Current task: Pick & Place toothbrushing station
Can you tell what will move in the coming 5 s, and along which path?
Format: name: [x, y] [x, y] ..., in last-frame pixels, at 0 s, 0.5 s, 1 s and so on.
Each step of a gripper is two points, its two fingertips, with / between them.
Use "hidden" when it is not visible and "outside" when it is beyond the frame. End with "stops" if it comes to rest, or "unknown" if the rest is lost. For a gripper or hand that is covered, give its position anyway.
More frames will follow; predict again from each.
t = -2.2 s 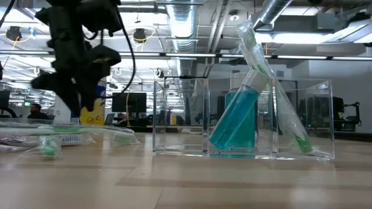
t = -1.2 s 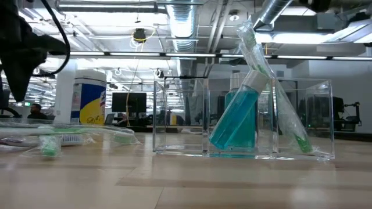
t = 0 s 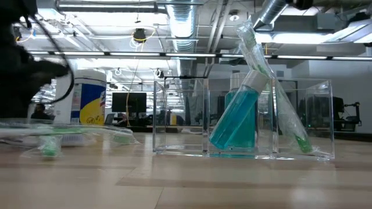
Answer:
wrapped purple toothbrush: [34, 126] [46, 82] [117, 12] [150, 14] [180, 16] [184, 39] [189, 63] [192, 69] [195, 71] stops
wrapped purple toothbrush: [29, 140] [51, 115] [71, 142] stops
wrapped green toothbrush: [51, 144] [93, 139] [99, 144] stops
wrapped green toothbrush: [65, 133] [90, 126] [115, 134] stops
robot's left gripper: [22, 133]/[23, 132] [85, 69]/[86, 68] [122, 7]/[122, 6] [153, 6]/[153, 6] outside [192, 18]/[192, 17] [199, 48]/[199, 45] [195, 21]/outside [188, 17]/outside [147, 87]/[153, 77] [137, 126]/[141, 117]

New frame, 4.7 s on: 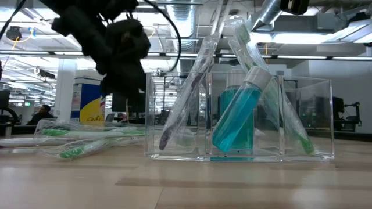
wrapped purple toothbrush: [71, 142] [71, 142] [69, 141] [90, 127] [144, 91] [198, 55] [213, 7] hidden hidden hidden [199, 8]
wrapped green toothbrush: [99, 144] [99, 144] [97, 144] [112, 132] [150, 103] [189, 74] [128, 142] stops
wrapped green toothbrush: [115, 134] [116, 135] [114, 135] [131, 132] [176, 126] [221, 119] [233, 139] stops
robot's left gripper: [144, 103]/[149, 93] [137, 129]/[142, 121] [144, 123]/[147, 113] [137, 148]/[139, 140] [150, 140]/[150, 140] [224, 35]/[224, 35] outside outside outside outside outside
robot's right gripper: outside outside outside outside outside outside outside outside outside outside outside/[239, 1]

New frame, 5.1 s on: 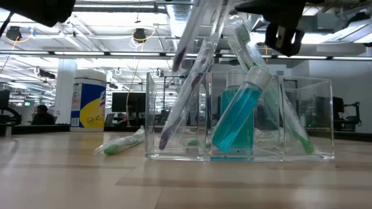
wrapped purple toothbrush: [199, 8] [183, 13] [182, 16] [191, 15] [192, 35] [193, 55] [192, 70] [189, 78] stops
robot's left gripper: outside outside outside outside outside outside [228, 14]/outside [226, 15]/outside outside [123, 39]/[133, 19] [118, 82]/[134, 67]
robot's right gripper: outside/[238, 6] outside/[227, 10] outside/[219, 18] outside/[228, 8] outside/[230, 6] outside/[233, 3] outside/[234, 1] outside/[234, 2] outside outside outside

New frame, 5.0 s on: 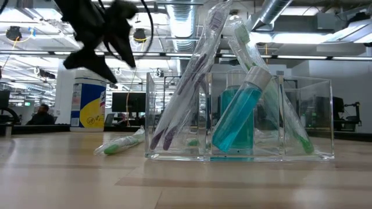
wrapped green toothbrush: [128, 142] [128, 142] [128, 142] [136, 129] [195, 76] [253, 22] [278, 7] [281, 16] [277, 27] [284, 20] [290, 7]
robot's left gripper: [118, 82]/[134, 67] [132, 123]/[150, 111] [136, 137]/[155, 127] [160, 118]/[161, 118] outside outside outside outside outside outside outside

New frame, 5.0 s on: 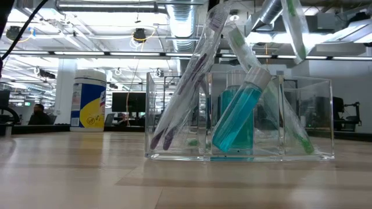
wrapped green toothbrush: [290, 7] [297, 61] [304, 139] [306, 141] [306, 141] [306, 141] [309, 142] [295, 119] [269, 80] [250, 27] [228, 7]
robot's left gripper: outside outside outside outside outside outside [207, 11]/outside [207, 10]/outside [205, 16]/[207, 6] [206, 13]/[207, 3] [196, 34]/[194, 31]
robot's right gripper: outside outside outside outside [290, 60]/[290, 65] [334, 116]/[333, 121] [332, 122]/[331, 129] [330, 151]/[329, 157] [282, 99]/[283, 99] [262, 18]/[262, 18] outside

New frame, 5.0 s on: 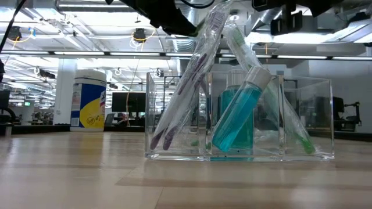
robot's left gripper: [196, 34]/[194, 31] [198, 31]/[196, 28] [200, 16]/[200, 15] outside outside outside outside outside outside [208, 9]/outside [189, 18]/[191, 7]

